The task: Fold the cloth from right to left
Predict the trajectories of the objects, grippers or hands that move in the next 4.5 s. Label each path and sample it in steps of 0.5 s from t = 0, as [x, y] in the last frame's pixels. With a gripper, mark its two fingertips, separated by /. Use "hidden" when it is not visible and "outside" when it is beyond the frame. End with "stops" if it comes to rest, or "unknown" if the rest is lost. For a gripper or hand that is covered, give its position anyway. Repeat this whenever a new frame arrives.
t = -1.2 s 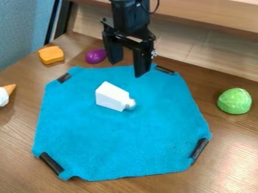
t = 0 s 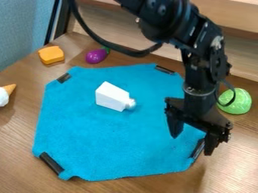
blue cloth: [119, 122] [122, 123] [128, 127] [128, 128] [121, 124] [113, 120] [109, 119] [104, 119] [101, 119] [100, 119]
white salt shaker: [114, 97] [116, 98] [125, 101] [134, 106] hidden hidden hidden hidden hidden hidden
black robot gripper: [175, 137]/[208, 154] [181, 143]/[207, 156] [196, 148]/[207, 156] [200, 141]/[206, 145] [166, 110]/[172, 114] [130, 82]/[134, 85] [110, 83]/[115, 86] [91, 84]/[95, 87] [80, 87]/[92, 93] [78, 77]/[97, 86]

